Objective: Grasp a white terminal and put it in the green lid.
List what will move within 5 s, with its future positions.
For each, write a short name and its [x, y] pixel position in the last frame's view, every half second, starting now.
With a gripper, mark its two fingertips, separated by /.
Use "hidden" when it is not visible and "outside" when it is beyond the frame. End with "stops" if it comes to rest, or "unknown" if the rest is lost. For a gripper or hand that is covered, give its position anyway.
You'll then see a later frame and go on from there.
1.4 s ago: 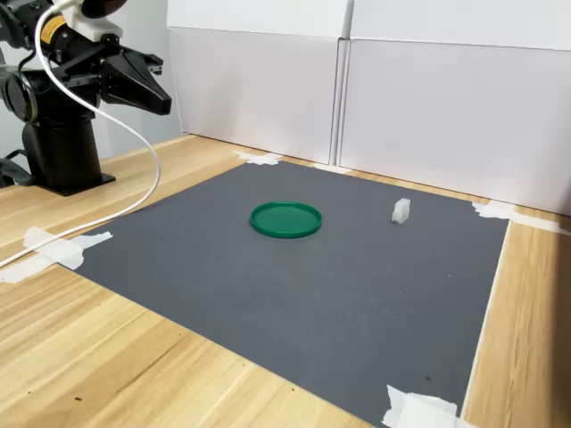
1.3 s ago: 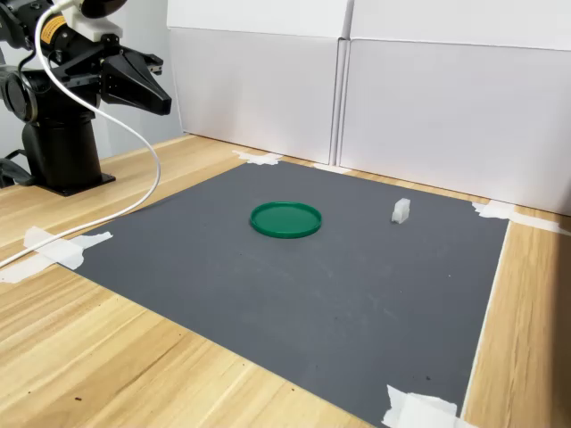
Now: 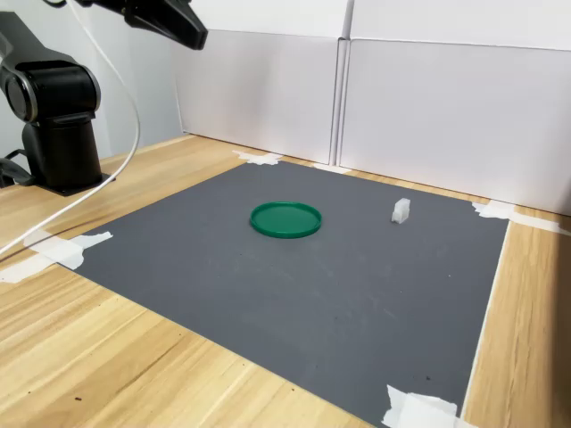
black robot gripper: [201, 41]/[204, 39] [267, 16]/[270, 15] [322, 34]/[323, 31] [364, 69]/[362, 67] [391, 100]/[378, 100] [414, 113]/[390, 113] [418, 121]/[387, 121] [420, 151]/[389, 148] [417, 174]/[388, 167] [415, 199]/[387, 189] [412, 212]/[388, 202]

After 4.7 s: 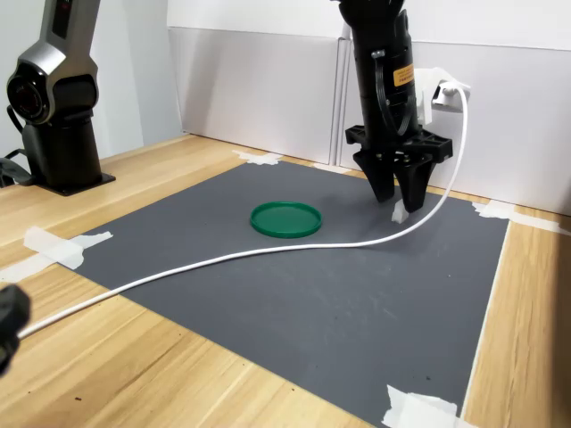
white terminal block: [401, 210] [401, 210] [395, 202] [368, 157] [336, 131] [288, 177] [282, 201] [283, 208] stops
black robot gripper: [414, 210]/[386, 199] [412, 213]/[390, 204] [404, 207]/[388, 200] [377, 162]/[363, 155] [346, 135]/[333, 128] [298, 181]/[286, 175] [291, 205]/[279, 198] [304, 186]/[284, 181] [325, 68]/[306, 80] [268, 66]/[257, 72] [211, 64]/[209, 64]

